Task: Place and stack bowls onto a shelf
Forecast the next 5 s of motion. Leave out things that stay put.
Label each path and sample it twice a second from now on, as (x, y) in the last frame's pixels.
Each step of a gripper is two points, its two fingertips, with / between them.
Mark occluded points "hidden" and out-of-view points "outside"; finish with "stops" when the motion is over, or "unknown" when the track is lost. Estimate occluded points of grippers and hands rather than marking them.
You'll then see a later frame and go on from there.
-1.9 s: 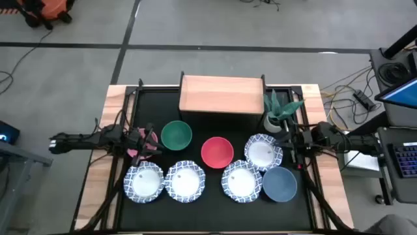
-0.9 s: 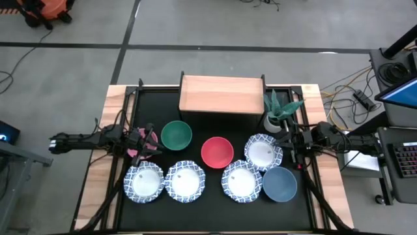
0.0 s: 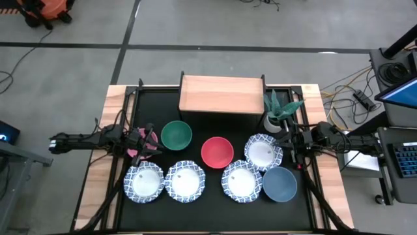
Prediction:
green bowl: (177, 135) (177, 135) (177, 135) (177, 135) (177, 135) (177, 135) (177, 135) (177, 135) (177, 134) (179, 136) (190, 108)
left gripper: (162, 153)/(164, 147) (162, 153)/(164, 147) (150, 144)/(153, 138) (132, 134)/(138, 124) (155, 127)/(162, 120) (164, 151)/(174, 141) (169, 154)/(175, 143) (173, 155)/(176, 143) (175, 149)/(175, 146) (174, 151)/(175, 148) (184, 123)/(185, 120)
right gripper: (274, 144)/(274, 138) (274, 144)/(274, 138) (275, 143)/(274, 137) (277, 136)/(277, 131) (271, 125)/(272, 119) stops

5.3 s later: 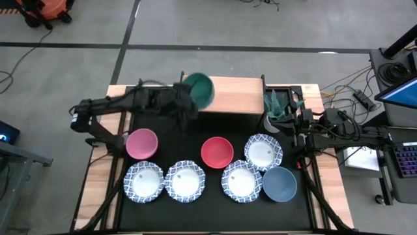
left gripper: (190, 107)/(191, 104) (194, 100)/(195, 97) (196, 100)/(197, 96) (194, 101)/(197, 93) (194, 102)/(198, 91) (190, 103)/(194, 91) (181, 111)/(184, 98) (177, 127)/(179, 113) (181, 140)/(181, 129) (175, 137)/(175, 126) (173, 136)/(173, 126)
right gripper: (270, 125)/(271, 119) (270, 125)/(271, 119) (270, 125)/(271, 119) (270, 125)/(271, 119) (270, 125)/(271, 119) (270, 125)/(271, 119) (270, 125)/(271, 119) (270, 125)/(270, 119) (263, 128)/(263, 121) (237, 144)/(236, 135) (227, 157)/(224, 147)

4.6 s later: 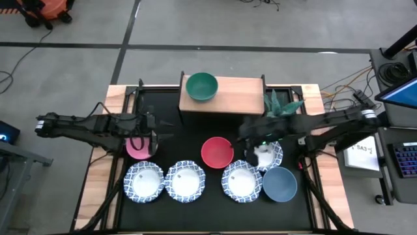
red bowl: (217, 152) (217, 152) (217, 152) (217, 152) (217, 152) (217, 152) (215, 153) (207, 128) (201, 106) (202, 95) (203, 84)
right gripper: (232, 148)/(231, 138) (225, 160)/(222, 149) (223, 163)/(221, 152) (222, 166)/(220, 155) (220, 170)/(218, 158) (218, 165)/(218, 162) (219, 166)/(218, 163) (216, 140)/(215, 136) (214, 117)/(212, 113) (212, 106)/(211, 103) (211, 96)/(210, 92)

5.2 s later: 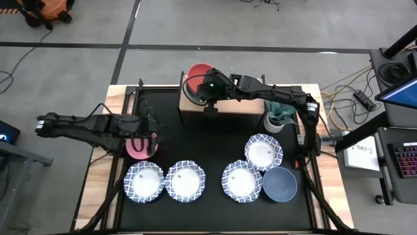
right gripper: (211, 91)/(210, 88) (212, 89)/(210, 86) (212, 87)/(211, 84) (213, 90)/(210, 85) (214, 94)/(209, 87) (219, 104)/(212, 94) (235, 131)/(230, 121) (248, 147)/(240, 139) (252, 151)/(243, 144) (250, 151)/(247, 148) (246, 150)/(244, 148)

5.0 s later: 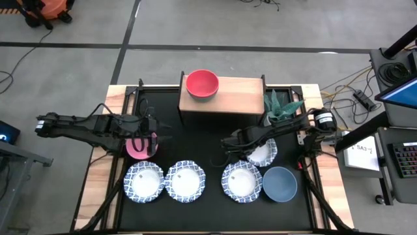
blue-and-white patterned bowl: (259, 148) (233, 139) (219, 117) (237, 91) (243, 89) stops
left gripper: (172, 137)/(171, 127) (172, 137)/(171, 127) (172, 137)/(171, 127) (172, 137)/(171, 127) (172, 137)/(171, 127) (172, 137)/(171, 127) (172, 137)/(171, 127) (172, 138)/(171, 127) (174, 148)/(178, 139) (174, 163)/(182, 154) (178, 169)/(184, 160)
right gripper: (246, 150)/(244, 148) (230, 145)/(229, 142) (226, 129)/(225, 125) (236, 107)/(236, 103) (239, 104)/(238, 101) (237, 104)/(237, 101) (237, 105)/(237, 100) (235, 108)/(237, 99) (237, 126)/(236, 115) (239, 154)/(238, 142) (238, 163)/(237, 152)

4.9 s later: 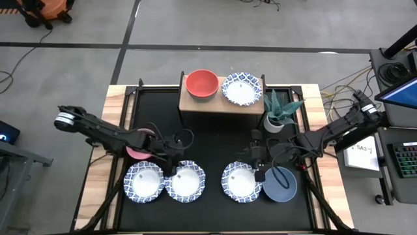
blue-and-white patterned bowl: (185, 181) (185, 181) (186, 180) (191, 173) (205, 156) (220, 139) (228, 117) (236, 95) (238, 83) stops
left gripper: (177, 169)/(184, 160) (179, 168)/(184, 161) (181, 167)/(184, 162) (187, 159)/(189, 156) (198, 142)/(200, 139) (208, 125)/(210, 122) (216, 106)/(217, 102) (223, 86)/(224, 83) (225, 76)/(227, 72) (227, 73)/(228, 70) (227, 75)/(230, 69)
right gripper: (238, 163)/(237, 152) (238, 164)/(238, 153) (239, 165)/(239, 155) (242, 165)/(242, 155) (251, 164)/(249, 154) (259, 163)/(255, 153) stops

